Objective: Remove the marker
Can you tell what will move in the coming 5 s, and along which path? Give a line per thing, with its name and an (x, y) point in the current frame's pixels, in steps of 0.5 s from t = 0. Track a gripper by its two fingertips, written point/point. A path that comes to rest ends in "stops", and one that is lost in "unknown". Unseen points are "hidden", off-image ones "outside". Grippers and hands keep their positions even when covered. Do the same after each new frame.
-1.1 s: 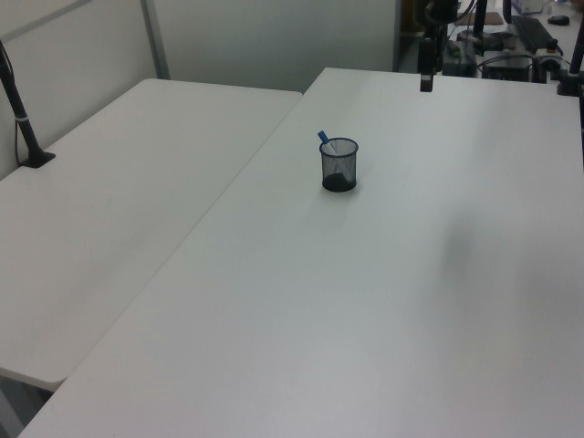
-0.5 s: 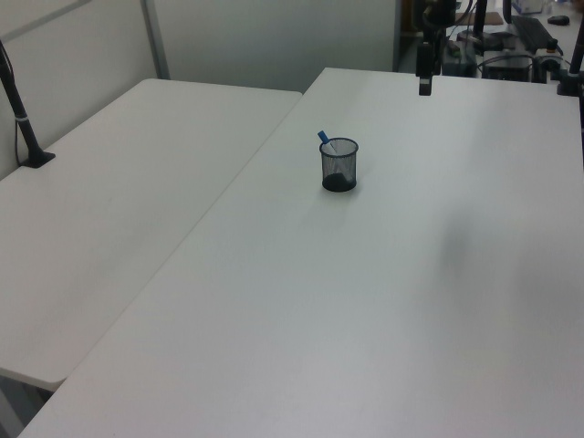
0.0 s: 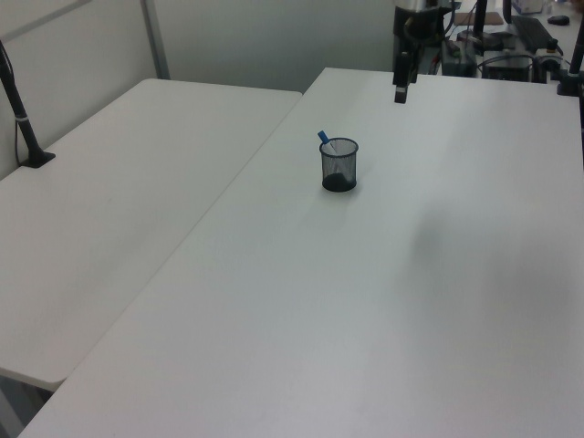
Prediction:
white marker with blue cap: (335, 158) (335, 158) (335, 158) (335, 158) (335, 158) (335, 158) (334, 156) (329, 130) (335, 119) (340, 144) (346, 180)
gripper: (409, 83)/(399, 102) (374, 95)/(361, 112) (351, 103)/(335, 120) (336, 119)/(320, 133) (330, 130)/(317, 140) (320, 135)/(315, 139) (318, 134)/(315, 137) (313, 104)/(309, 106) (317, 89)/(314, 91) (316, 120)/(313, 123) (319, 166)/(316, 170)

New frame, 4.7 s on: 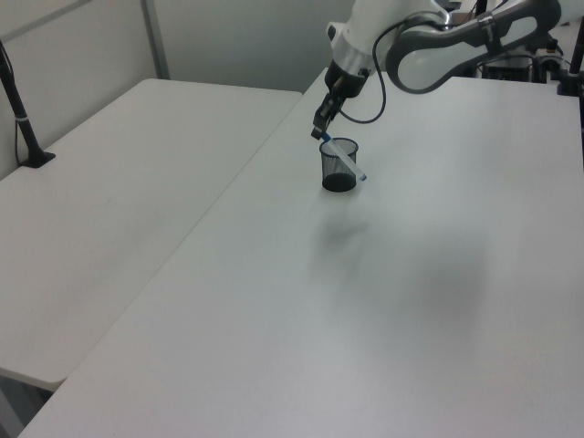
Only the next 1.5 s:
white marker with blue cap: (343, 156) (347, 192) (347, 211) (347, 203)
gripper: (319, 132)/(316, 135) (319, 182)/(317, 186) (317, 190)/(310, 203) (340, 159)/(326, 183)

